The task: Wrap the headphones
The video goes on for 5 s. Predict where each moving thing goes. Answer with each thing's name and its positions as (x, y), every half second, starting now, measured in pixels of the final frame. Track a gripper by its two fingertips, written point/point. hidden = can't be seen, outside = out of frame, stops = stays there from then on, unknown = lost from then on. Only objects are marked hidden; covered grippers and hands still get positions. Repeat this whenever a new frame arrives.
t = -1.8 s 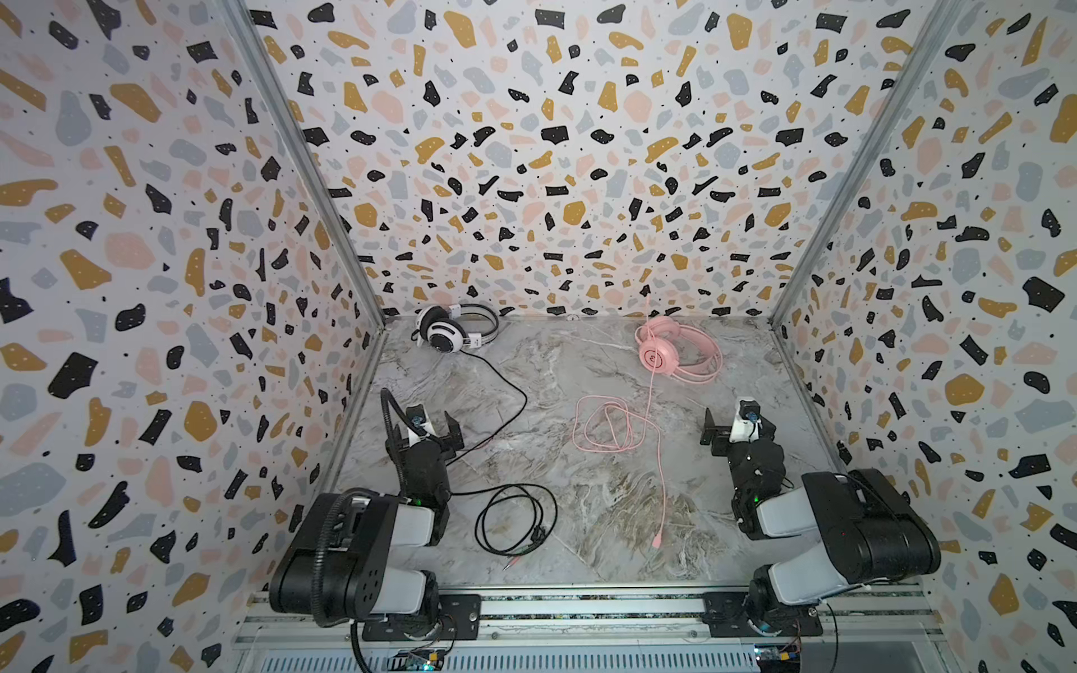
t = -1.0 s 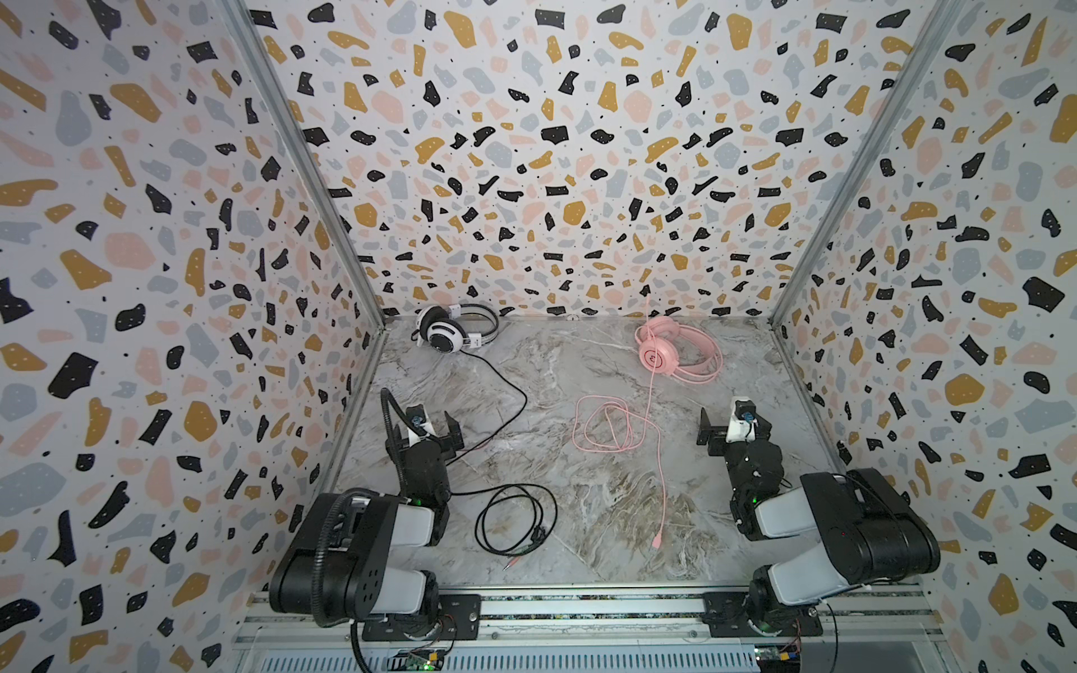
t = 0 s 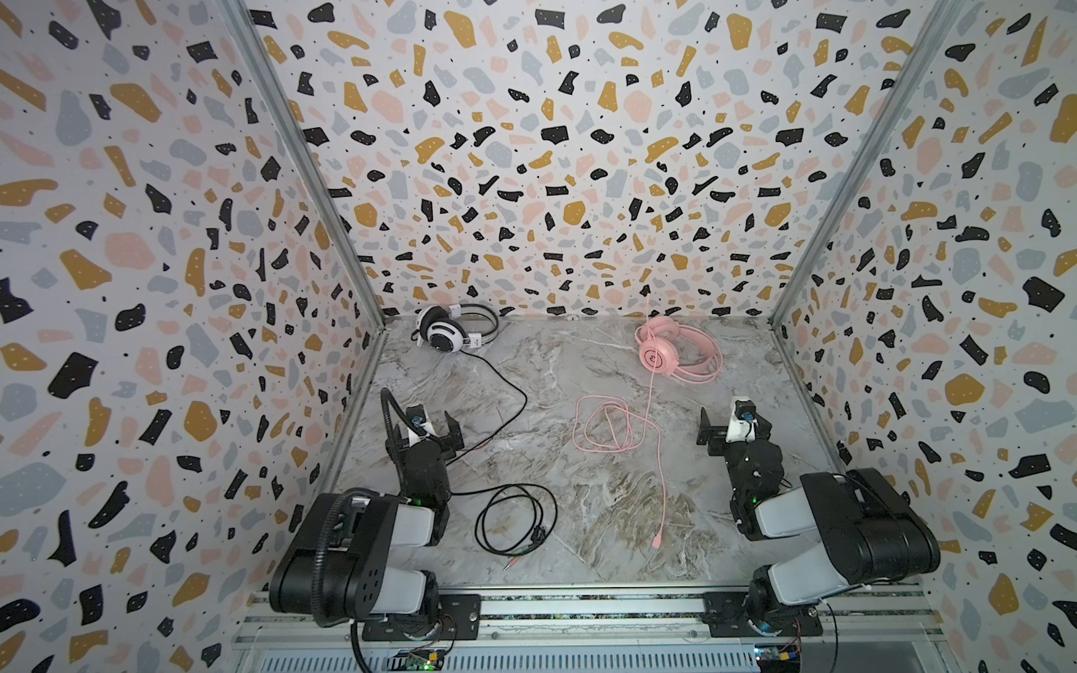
pink headphones with cable: (670, 353) (670, 353) (670, 353) (670, 353) (670, 353) (669, 353) (666, 354) (652, 363) (630, 377) (605, 401) (584, 419)
robot's left gripper: (400, 426)/(445, 416) (403, 424)/(448, 415) (404, 405)/(450, 394) (423, 408)/(465, 392) (452, 414)/(492, 403) (454, 406)/(495, 396) (453, 406)/(494, 396) (452, 407)/(493, 396) (454, 403)/(495, 393) (482, 397)/(523, 396) (510, 403)/(551, 413)
robot's right gripper: (704, 409)/(747, 409) (703, 413)/(747, 412) (715, 381)/(759, 387) (696, 387)/(723, 407) (682, 369)/(694, 397) (679, 349)/(687, 378) (681, 359)/(685, 380) (689, 373)/(689, 374) (699, 344)/(700, 345) (633, 382)/(635, 381) (598, 388)/(599, 386)

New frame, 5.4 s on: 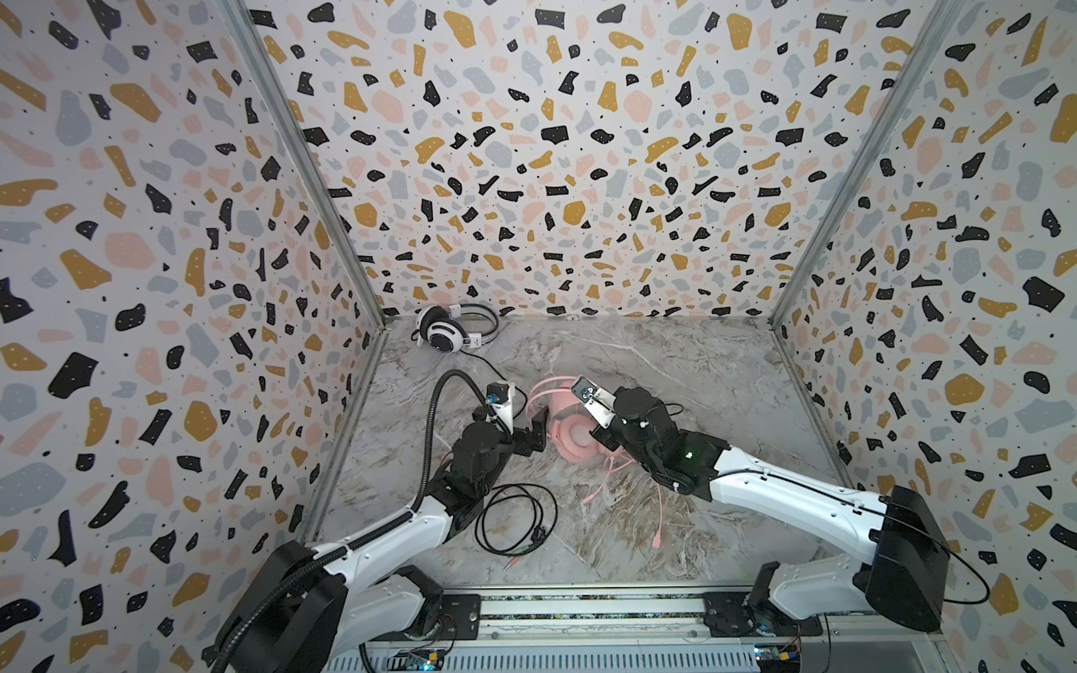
pink headphones with cable: (574, 426) (569, 440) (573, 444) (559, 408) (543, 368) (521, 361) (509, 367) (507, 361) (510, 353) (512, 350) (528, 348)
robot's left gripper: (506, 401)/(547, 410) (520, 404)/(532, 406) (525, 414)/(527, 415) (510, 399)/(512, 399) (495, 359)/(496, 359) (470, 383)/(472, 382) (462, 381)/(463, 380) (465, 375)/(466, 374) (473, 372)/(474, 371) (475, 369)/(476, 368) (498, 356)/(498, 356)
robot's right gripper: (593, 398)/(595, 396) (582, 411)/(583, 409) (579, 407)/(609, 377) (655, 409)/(695, 396) (647, 409)/(682, 399) (626, 393)/(648, 376) (603, 429)/(610, 406) (591, 447)/(597, 427) (574, 449)/(576, 437) (566, 444)/(566, 441) (613, 402)/(614, 401)

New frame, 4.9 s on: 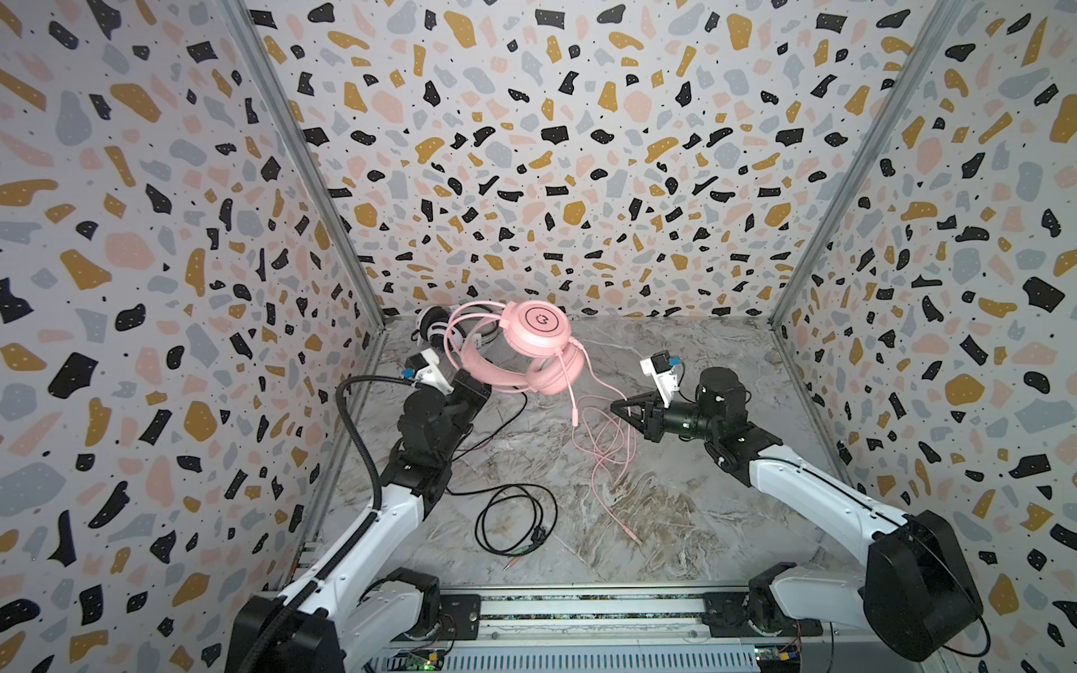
pink headphones with cable: (523, 347) (559, 357) (572, 353) (566, 332) (548, 287) (535, 262) (522, 293) (525, 318) (523, 309) (523, 281) (525, 271)
robot's left gripper: (489, 363)/(490, 362) (521, 361)/(522, 360) (544, 361)/(544, 360) (531, 337)/(531, 336) (530, 291)/(530, 290) (504, 291)/(505, 290) (478, 333)/(479, 332) (479, 353)/(480, 351) (476, 352)/(477, 351) (470, 308)/(472, 306) (473, 309)/(474, 307)
robot's right gripper: (611, 407)/(612, 406) (631, 388)/(633, 387) (611, 394)/(615, 393) (580, 403)/(589, 401) (576, 405)/(586, 403) (586, 407)/(588, 406) (594, 398)/(596, 397) (610, 408)/(612, 406) (618, 411)/(634, 403) (582, 442)/(599, 430) (575, 437)/(587, 425)

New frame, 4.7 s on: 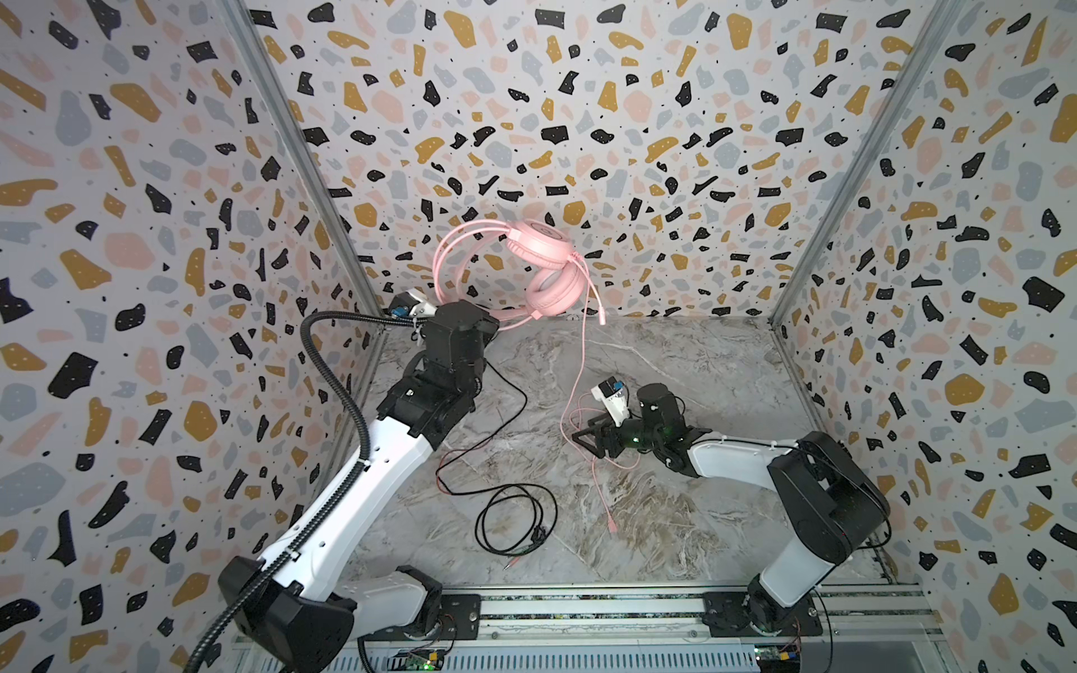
pink headphones with cable: (523, 269) (526, 273) (521, 277) (506, 283) (520, 313) (544, 349) (575, 388) (606, 426) (615, 419) (613, 389) (607, 359)
robot's left gripper: (470, 308)/(471, 306) (474, 309)/(475, 308) (472, 309)/(473, 307) (453, 321)/(454, 319) (453, 347)/(455, 345) (495, 350)/(497, 349) (529, 377)/(531, 377) (555, 393)/(557, 394) (581, 380)/(582, 381) (577, 366)/(578, 366) (567, 345)/(568, 345)
robot's right gripper: (573, 437)/(588, 424) (567, 448)/(578, 435) (565, 453)/(565, 452) (583, 430)/(584, 429) (616, 427)/(617, 426) (628, 388)/(629, 387) (649, 339)/(651, 337) (688, 335)/(690, 334) (657, 382)/(658, 382) (638, 393)/(639, 392) (601, 401)/(605, 395)

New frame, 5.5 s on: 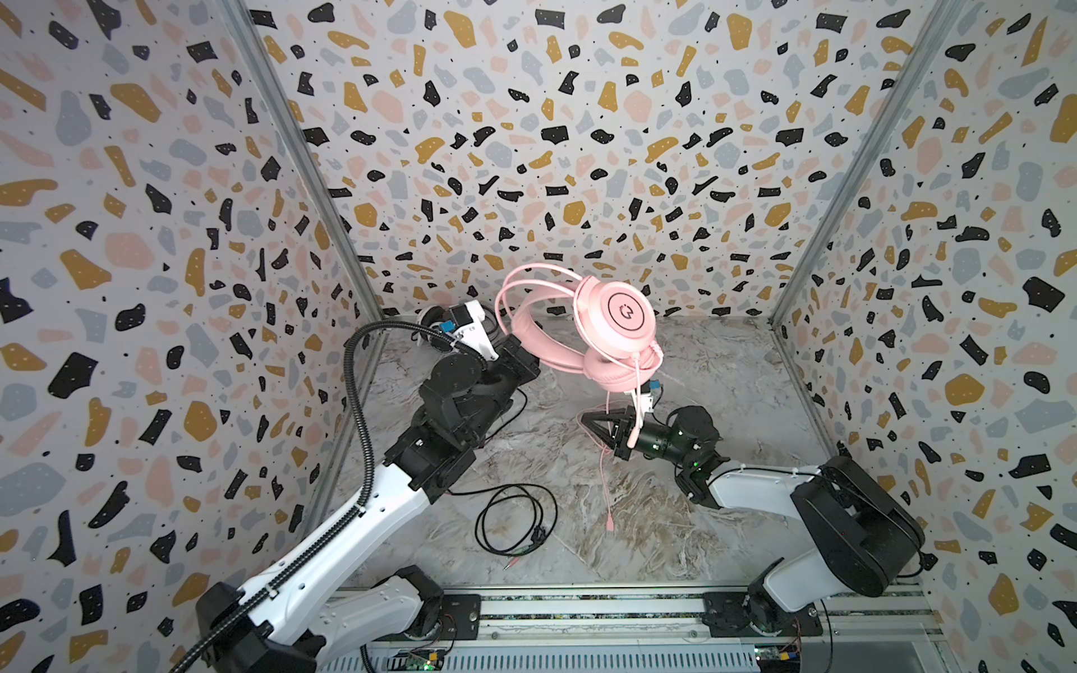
pink headphones with cable: (594, 328) (564, 314) (563, 335) (562, 357) (562, 366) (561, 361) (561, 357) (560, 337) (559, 313) (569, 310) (567, 306)
robot's left gripper: (536, 325)/(538, 324) (505, 329)/(506, 327) (505, 351)/(506, 350) (509, 380)/(511, 380) (507, 384)/(509, 383) (510, 390)/(511, 389) (506, 378)/(508, 377) (492, 333)/(494, 332) (488, 321)/(490, 320) (494, 312)/(496, 311) (503, 314)/(505, 313)
robot's right gripper: (582, 419)/(582, 418) (572, 464)/(573, 461) (577, 462)/(578, 459) (562, 451)/(564, 446) (587, 415)/(587, 407) (645, 343)/(644, 334) (640, 426)/(647, 421) (632, 443)/(652, 431) (587, 467)/(601, 452) (577, 473)/(578, 473) (558, 535)/(559, 533)

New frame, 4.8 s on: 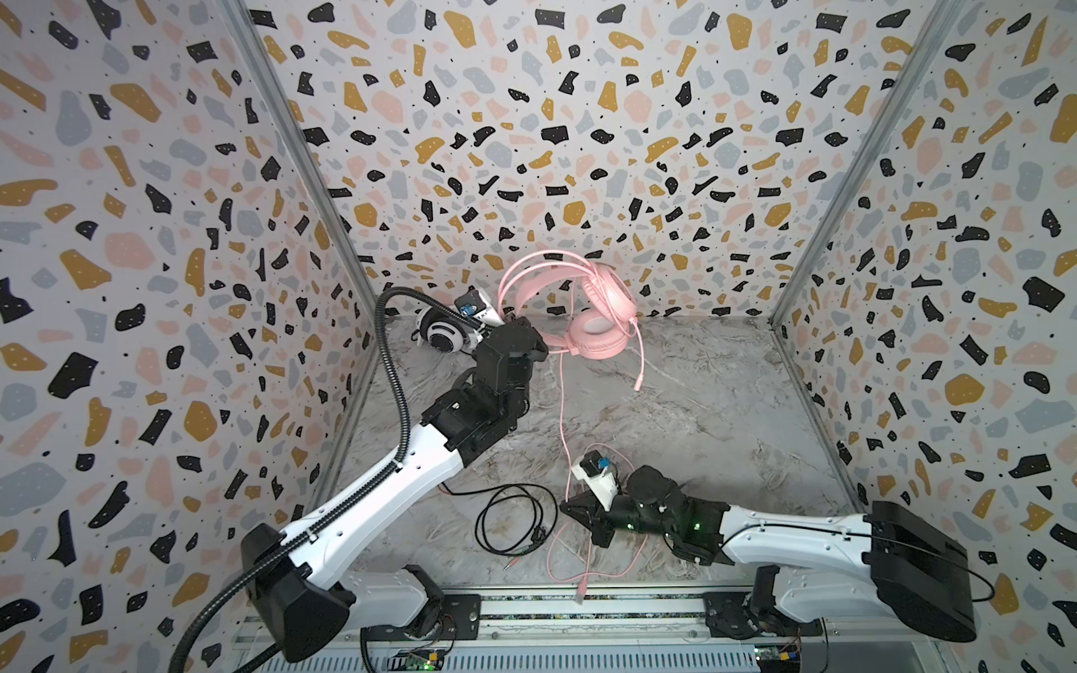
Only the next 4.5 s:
pink headphones with cable: (576, 308) (563, 317) (574, 365) (594, 416) (611, 434) (618, 428) (620, 402) (624, 373) (600, 328) (559, 279)
robot's left gripper: (510, 316)/(512, 315) (501, 331)/(503, 330) (514, 360)/(516, 359) (537, 384)/(539, 385) (561, 401)/(563, 401) (571, 394)/(573, 395) (570, 371)/(572, 371) (572, 340)/(573, 340) (554, 299)/(555, 299) (494, 303)/(495, 302)
robot's right gripper: (561, 507)/(561, 506) (566, 520)/(567, 518) (631, 440)/(633, 439) (690, 358)/(692, 357) (662, 372)/(663, 371) (638, 396)/(639, 396) (637, 404)/(638, 401) (606, 417)/(613, 404) (590, 464)/(594, 456) (583, 477)/(583, 477)

